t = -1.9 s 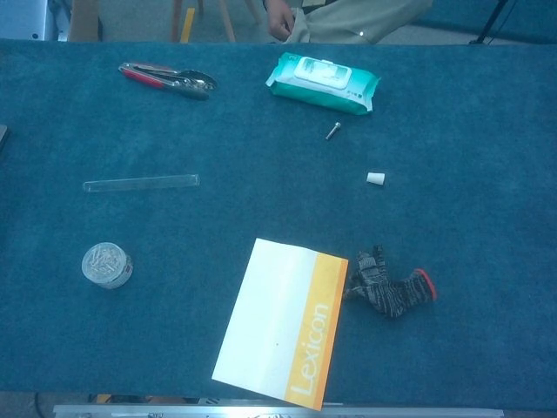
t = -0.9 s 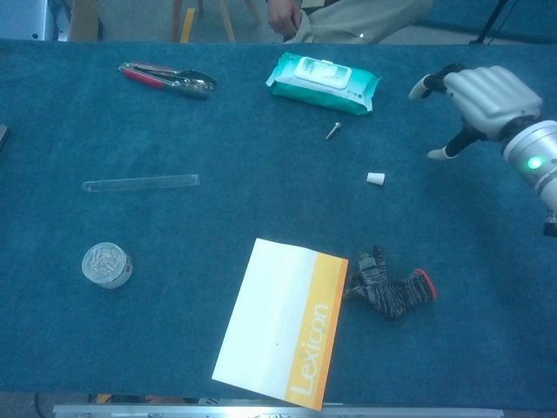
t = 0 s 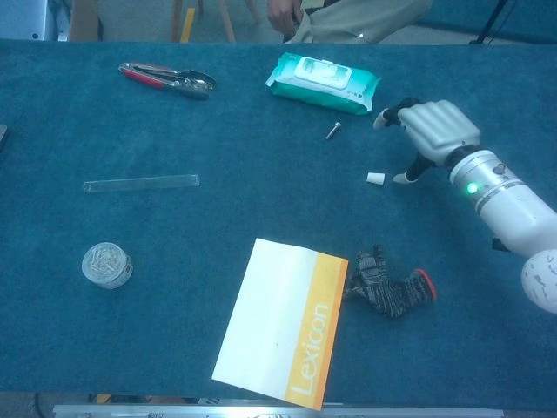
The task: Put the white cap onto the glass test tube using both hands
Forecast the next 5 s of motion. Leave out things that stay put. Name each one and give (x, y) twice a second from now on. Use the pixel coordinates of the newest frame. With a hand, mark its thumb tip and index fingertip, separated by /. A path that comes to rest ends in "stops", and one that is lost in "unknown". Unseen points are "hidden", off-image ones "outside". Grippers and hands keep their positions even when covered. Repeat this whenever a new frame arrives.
white cap: (376, 179) (372, 176) (368, 172) (364, 171) (364, 171) (364, 171) (364, 171) (364, 170) (362, 166) (374, 118) (390, 73)
right robot hand: (394, 179)/(375, 128) (382, 176)/(365, 123) (369, 170)/(354, 116) (372, 162)/(353, 109) (372, 176)/(359, 140) (365, 177)/(358, 156) (364, 178)/(360, 161) (363, 177)/(361, 164) (359, 171)/(360, 160) (371, 124)/(373, 110) (387, 79)/(390, 63)

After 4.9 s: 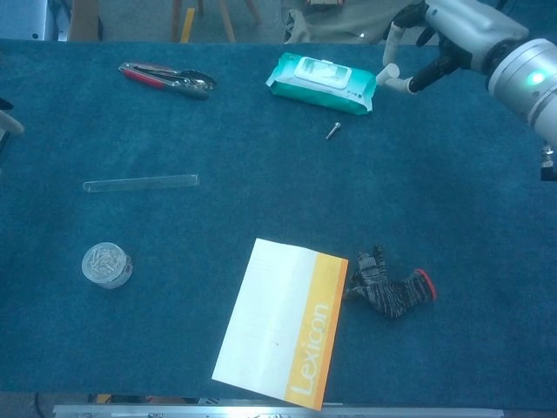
white cap: (387, 74) (399, 69) (406, 71) (411, 73) (417, 75) (425, 72) (431, 70) (435, 69) (437, 68) (440, 65) (428, 64)
left robot hand: (1, 172)/(23, 132) (75, 180)/(89, 153) (113, 179)/(111, 163) (123, 181)/(118, 164) (114, 192)/(124, 169) (122, 193)/(129, 174) (128, 193)/(132, 177) (133, 193)/(136, 179) (134, 192)/(137, 180) (137, 189)/(140, 177) (131, 181)/(135, 170)
right robot hand: (385, 80)/(387, 64) (398, 75)/(399, 59) (404, 76)/(406, 61) (409, 78)/(411, 64) (414, 81)/(416, 65) (423, 78)/(424, 63) (428, 76)/(430, 61) (432, 75)/(434, 60) (435, 73)/(437, 59) (438, 71)/(439, 57) (425, 70)/(427, 56)

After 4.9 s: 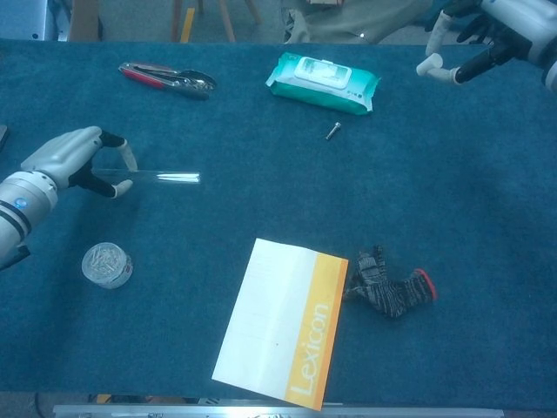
white cap: (430, 64) (414, 64) (362, 62) (308, 64) (266, 73) (242, 85) (229, 96) (223, 99) (220, 102) (218, 107) (217, 112)
glass test tube: (142, 176) (148, 167) (156, 145) (161, 136) (166, 133) (166, 131) (165, 130) (168, 133) (170, 138) (169, 141) (167, 144)
left robot hand: (131, 182)/(134, 171) (137, 175)/(141, 163) (141, 157)/(146, 144) (145, 152)/(151, 139) (150, 152)/(157, 138) (150, 149)/(156, 136) (149, 148)/(155, 134) (153, 152)/(160, 138) (157, 156)/(163, 144) (158, 159)/(164, 147) (157, 160)/(163, 149)
right robot hand: (427, 71)/(429, 56) (412, 70)/(414, 54) (361, 70)/(362, 52) (307, 72)/(308, 54) (265, 80)/(267, 62) (241, 93)/(242, 75) (227, 103)/(229, 85) (222, 106)/(223, 88) (218, 109)/(219, 91) (216, 112)/(218, 95) (214, 118)/(216, 101)

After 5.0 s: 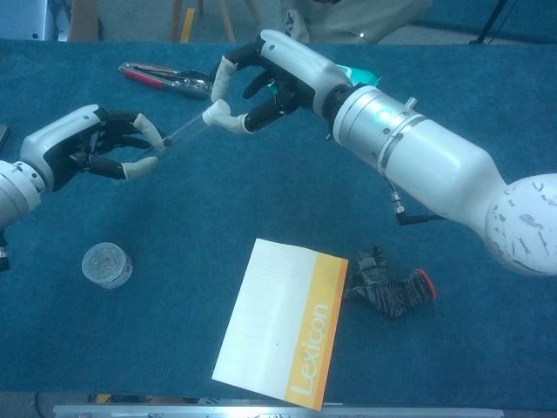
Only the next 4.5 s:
white cap: (217, 112) (218, 113) (231, 130) (216, 139) (204, 165) (201, 188) (198, 198) stops
glass test tube: (167, 144) (165, 143) (162, 143) (147, 148) (138, 166) (139, 183) (140, 192) stops
left robot hand: (157, 160)/(163, 149) (155, 159)/(161, 148) (150, 154)/(155, 142) (135, 158)/(140, 146) (127, 173)/(132, 160) (130, 187)/(135, 176) (132, 196)/(139, 182) (134, 197)/(144, 172) (98, 159)/(110, 118) outside
right robot hand: (214, 118)/(216, 101) (215, 118)/(217, 102) (218, 112)/(207, 87) (239, 86)/(227, 57) (303, 39)/(292, 14) (384, 4)/(377, 0) (407, 0)/(400, 0) outside (479, 15)/(480, 0) outside

